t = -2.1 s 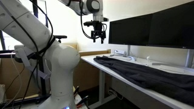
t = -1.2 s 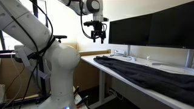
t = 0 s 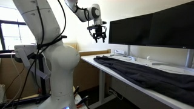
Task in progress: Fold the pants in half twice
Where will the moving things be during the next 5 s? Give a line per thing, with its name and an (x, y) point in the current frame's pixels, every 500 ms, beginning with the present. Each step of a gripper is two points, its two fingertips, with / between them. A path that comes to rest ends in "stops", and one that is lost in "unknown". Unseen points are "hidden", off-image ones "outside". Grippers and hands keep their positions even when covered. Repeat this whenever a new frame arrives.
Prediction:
dark grey pants: (152, 77) (152, 77) (152, 77) (152, 77) (152, 77) (152, 77) (152, 77) (152, 77) (151, 77) (150, 77) (147, 75)
gripper: (104, 43)/(97, 43) (101, 45)/(95, 45) (98, 49)/(92, 49) (98, 52)/(93, 52) (99, 53)/(94, 54) (99, 55)/(95, 56) (99, 57)/(96, 58) (99, 59)/(97, 59) (98, 59)/(97, 59) (98, 55)/(97, 55) (95, 50)/(94, 50)

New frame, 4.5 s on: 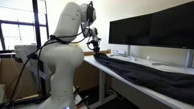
dark grey pants: (150, 77) (147, 76) (144, 74) (142, 73) (141, 71) (141, 69) (142, 68) (146, 63) (154, 62) (160, 66) (163, 70)
gripper: (98, 55)/(97, 55) (95, 50)/(95, 50) (96, 45)/(96, 45) (101, 35)/(100, 35) (108, 26)/(108, 26) (118, 16)/(117, 16) (128, 11)/(127, 11) (152, 8)/(150, 9) (173, 17)/(171, 18) (179, 29)/(176, 30) (183, 42)/(180, 42)

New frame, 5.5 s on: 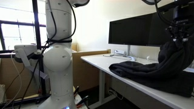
dark grey pants: (163, 72) (161, 75) (161, 77) stops
gripper: (181, 47)/(179, 47) outside/(181, 44) outside/(178, 41) outside/(170, 33) (161, 14)/(145, 19) (140, 20)/(128, 23) (125, 28)/(115, 30) (117, 36)/(108, 37) (118, 42)/(110, 43) (121, 46)/(115, 49) (120, 52)/(115, 54)

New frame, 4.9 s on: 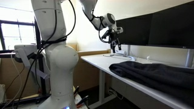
gripper: (120, 50)/(115, 53) (118, 55)/(113, 58) (117, 58)/(112, 61) (117, 60)/(112, 62) (120, 58)/(115, 61) (121, 58)/(116, 61) (122, 59)/(117, 61) (122, 58)/(117, 61) (125, 63)/(119, 65) (126, 65)/(123, 67) (126, 67)/(125, 68)

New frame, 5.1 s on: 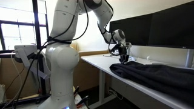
dark grey pants: (161, 78) (159, 78) (158, 76) (158, 75) (162, 74) (164, 71) (157, 70) (155, 66) (157, 67) (163, 73) (168, 78)
gripper: (126, 67)/(125, 67) (126, 61)/(125, 61) (130, 51)/(130, 52) (143, 47)/(142, 47) (163, 44)/(161, 44) (163, 41)/(162, 41) (138, 39)/(137, 39) (142, 30)/(141, 30) (170, 38)/(168, 38) (173, 71)/(172, 70) (174, 80)/(172, 79)

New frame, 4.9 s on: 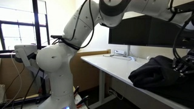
gripper: (173, 79)/(172, 78) (175, 84)/(174, 83) (175, 85)/(174, 84) (180, 84)/(172, 79) (187, 81)/(171, 73) (190, 69)/(172, 63) outside/(176, 53) (193, 36)/(173, 39) (183, 26)/(163, 30) (162, 26)/(147, 30) (156, 29)/(142, 32)

